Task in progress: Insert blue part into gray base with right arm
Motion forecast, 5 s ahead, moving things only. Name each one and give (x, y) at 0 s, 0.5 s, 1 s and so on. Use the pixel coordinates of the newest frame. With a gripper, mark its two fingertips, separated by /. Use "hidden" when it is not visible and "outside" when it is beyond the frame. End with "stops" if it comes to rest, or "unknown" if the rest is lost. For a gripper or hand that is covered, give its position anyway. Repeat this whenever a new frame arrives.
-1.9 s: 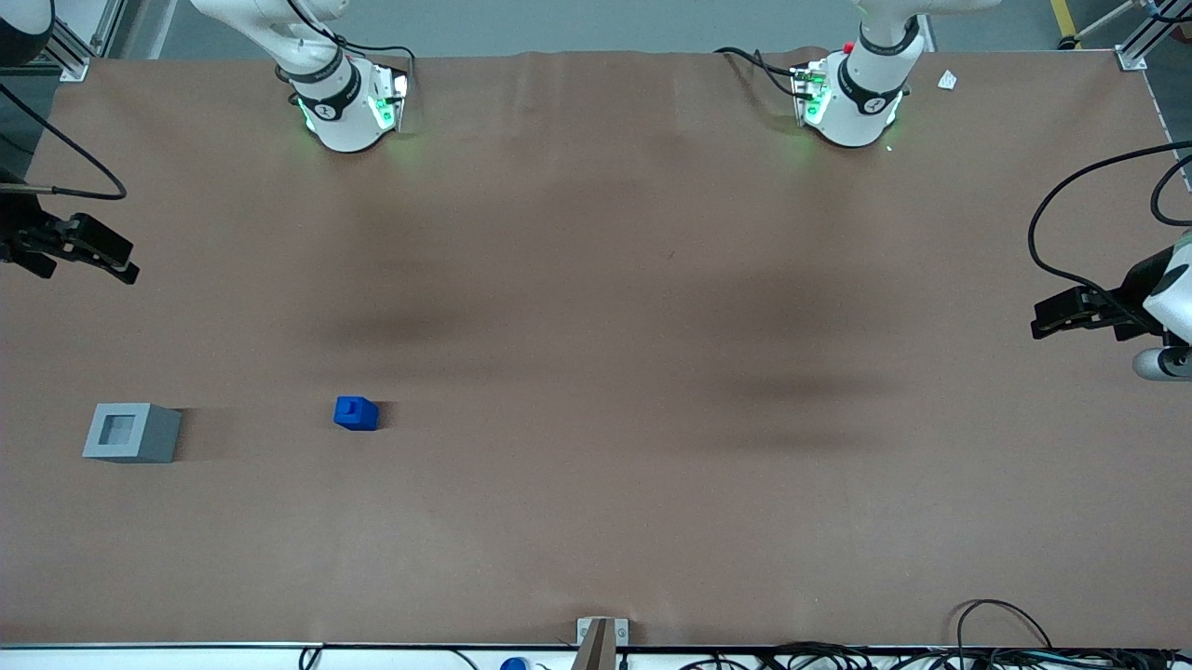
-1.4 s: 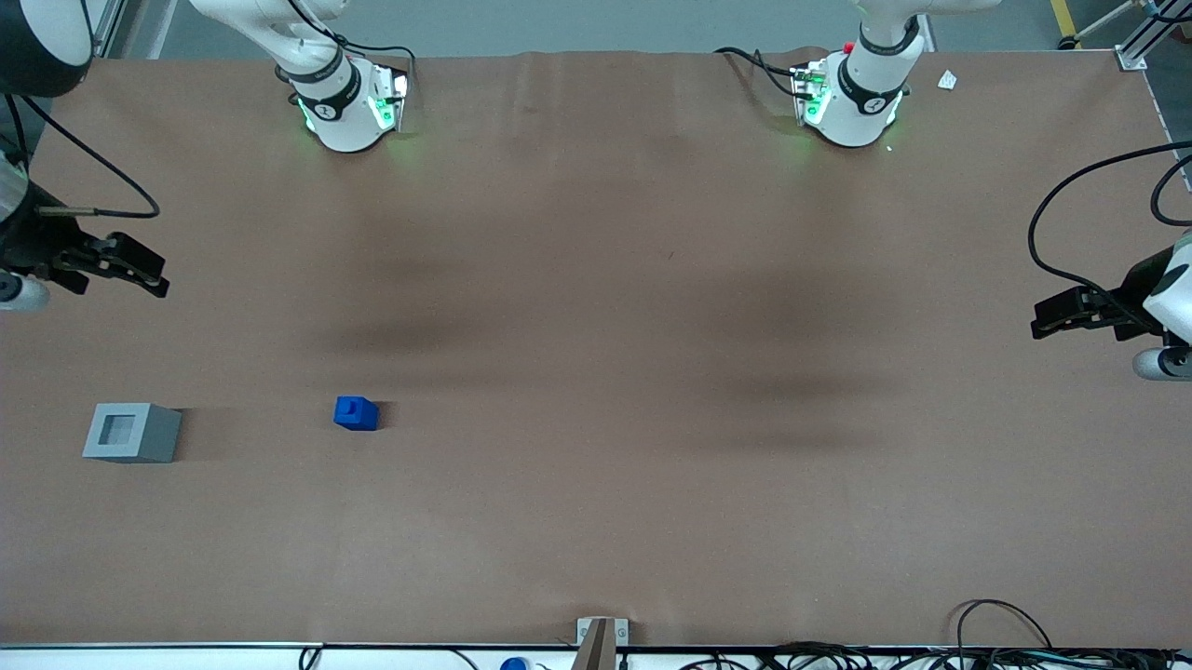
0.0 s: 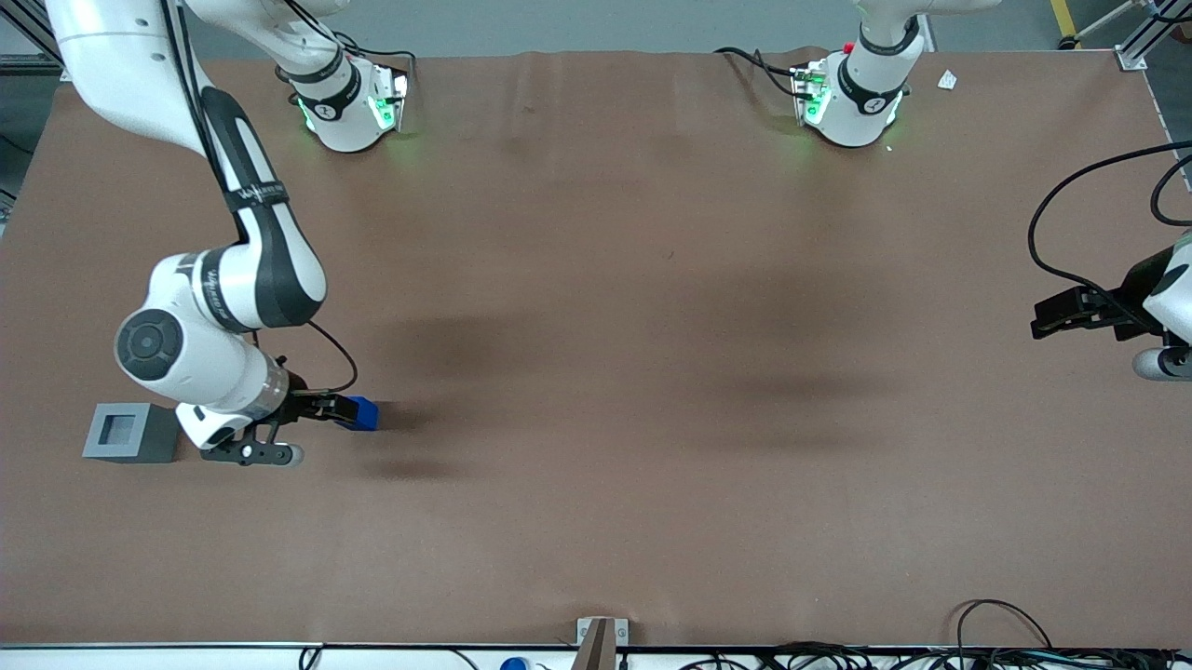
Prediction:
blue part: (356, 413) (356, 413) (356, 413) (351, 417) (305, 423) (225, 426) (149, 429) (110, 421) (93, 421) stops
gripper: (299, 416)/(352, 418) (319, 414)/(368, 417) (327, 412)/(372, 414) (338, 414)/(364, 416) (293, 427)/(321, 430) (191, 432)/(220, 438) (125, 426)/(154, 430) (88, 419)/(118, 421) (68, 418)/(99, 418) (66, 424)/(97, 424) (63, 426)/(93, 426)

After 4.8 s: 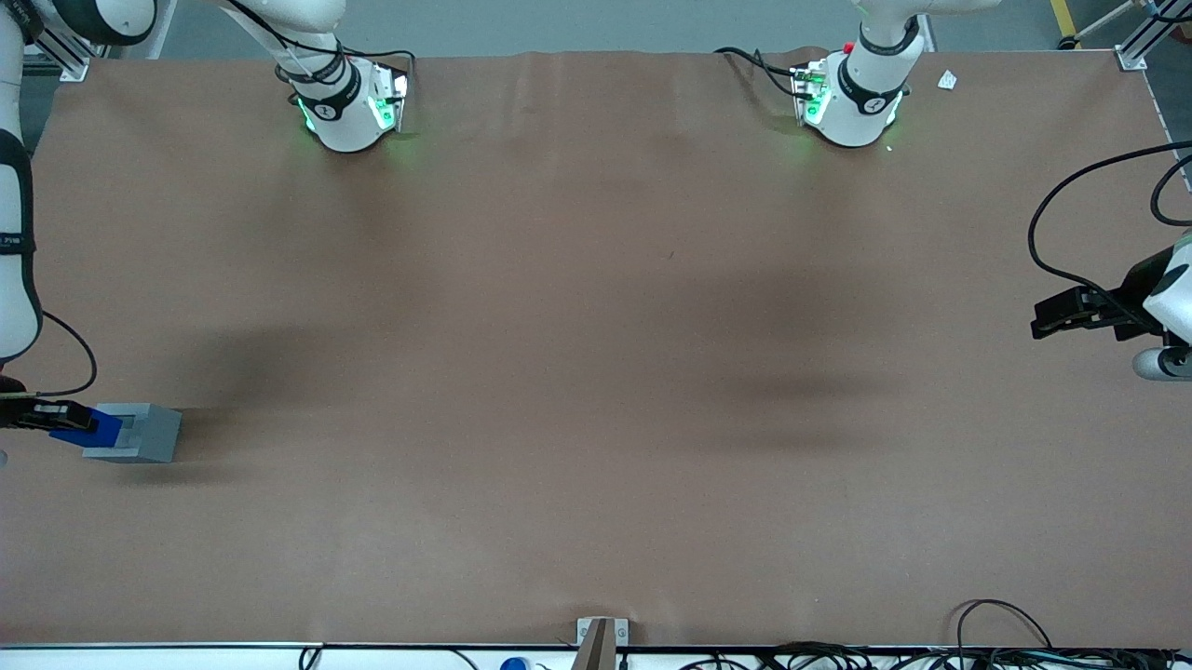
gripper: (65, 428)/(95, 427) (66, 426)/(96, 426) (73, 426)/(102, 427) (75, 426)/(103, 427) (79, 426)/(108, 426) (79, 426)/(108, 427) (80, 424)/(108, 424) (78, 424)/(109, 425) (47, 428)/(104, 427) (38, 409)/(104, 404) (72, 361)/(140, 360)

